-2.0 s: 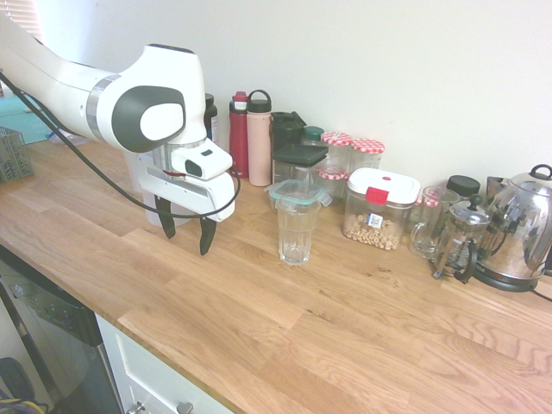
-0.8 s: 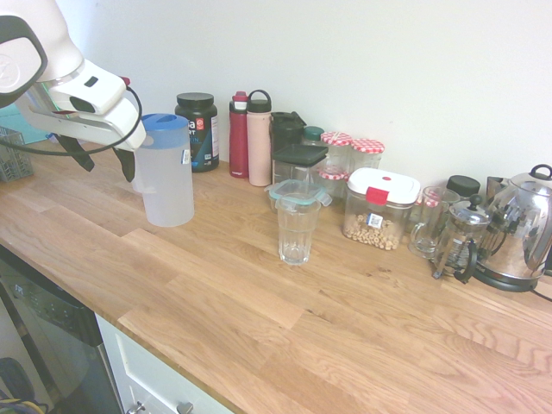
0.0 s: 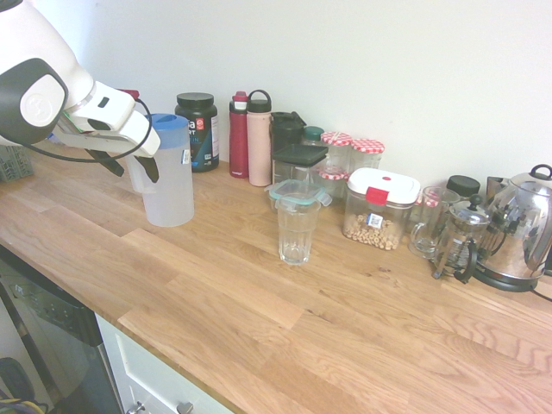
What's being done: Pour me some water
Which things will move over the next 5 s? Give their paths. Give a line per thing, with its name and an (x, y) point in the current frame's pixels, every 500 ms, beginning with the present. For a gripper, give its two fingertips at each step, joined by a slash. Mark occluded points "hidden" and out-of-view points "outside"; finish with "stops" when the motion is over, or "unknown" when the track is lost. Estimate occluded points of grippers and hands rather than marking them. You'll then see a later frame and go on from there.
translucent pitcher with blue lid: (164, 170) (164, 170) (164, 170) (164, 170) (161, 167) (162, 176) (179, 201) (220, 219) (281, 243) (327, 247) (332, 240)
gripper: (156, 175)/(124, 170) (164, 173)/(132, 166) (154, 167)/(135, 163) (148, 164)/(140, 162) (143, 159)/(140, 158) (141, 161)/(137, 160) (181, 176)/(176, 175) (227, 198)/(221, 197) (313, 215)/(307, 215) (350, 213)/(345, 213) (343, 194)/(338, 195)

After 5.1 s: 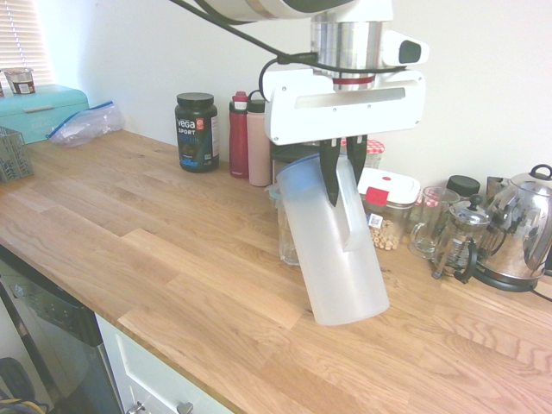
translucent pitcher with blue lid: (331, 238) (347, 225) (348, 231) (353, 230) (349, 224) (340, 225) (302, 224) (223, 214) (159, 175) (155, 118) (153, 157)
gripper: (342, 192)/(337, 193) (343, 172)/(339, 174) (337, 176)/(333, 179) (339, 175)/(335, 177) (334, 170)/(330, 173) (330, 171)/(326, 173) (306, 179)/(301, 181) (211, 194)/(205, 194) (139, 155)/(135, 153) (130, 101)/(127, 100) (132, 153)/(129, 152)

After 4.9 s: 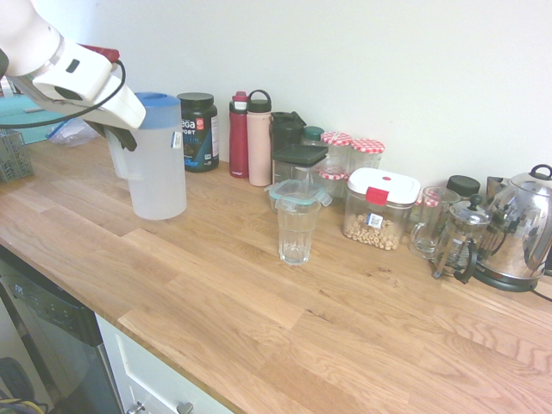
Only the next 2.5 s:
translucent pitcher with blue lid: (153, 156) (156, 161) (159, 167) (161, 171) stops
gripper: (132, 148)/(129, 147) (130, 148)/(127, 148) (137, 157)/(134, 156) (143, 161)/(140, 161) (146, 161)/(138, 159) (140, 163)/(117, 157)

